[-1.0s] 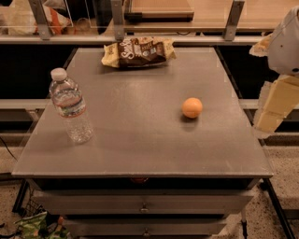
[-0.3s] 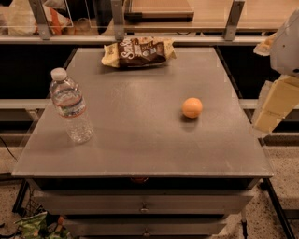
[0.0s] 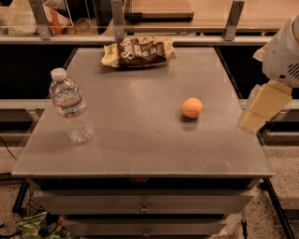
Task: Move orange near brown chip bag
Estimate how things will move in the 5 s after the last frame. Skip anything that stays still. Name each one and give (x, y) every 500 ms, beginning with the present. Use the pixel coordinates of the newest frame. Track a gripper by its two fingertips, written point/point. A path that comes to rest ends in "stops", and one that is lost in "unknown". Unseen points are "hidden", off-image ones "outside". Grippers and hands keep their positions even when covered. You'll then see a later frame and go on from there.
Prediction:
orange: (192, 108) (192, 108) (192, 108) (192, 108) (192, 108) (192, 108) (189, 103) (182, 94) (167, 80) (156, 74) (150, 71)
robot gripper: (245, 131)/(255, 56) (221, 132)/(247, 74) (199, 129)/(228, 89) (186, 127)/(212, 96) (180, 129)/(202, 103) (179, 122)/(191, 103) (180, 114)/(185, 100) (174, 104)/(178, 92) (159, 88)/(164, 78) (149, 81)/(154, 72) (142, 78)/(148, 69)

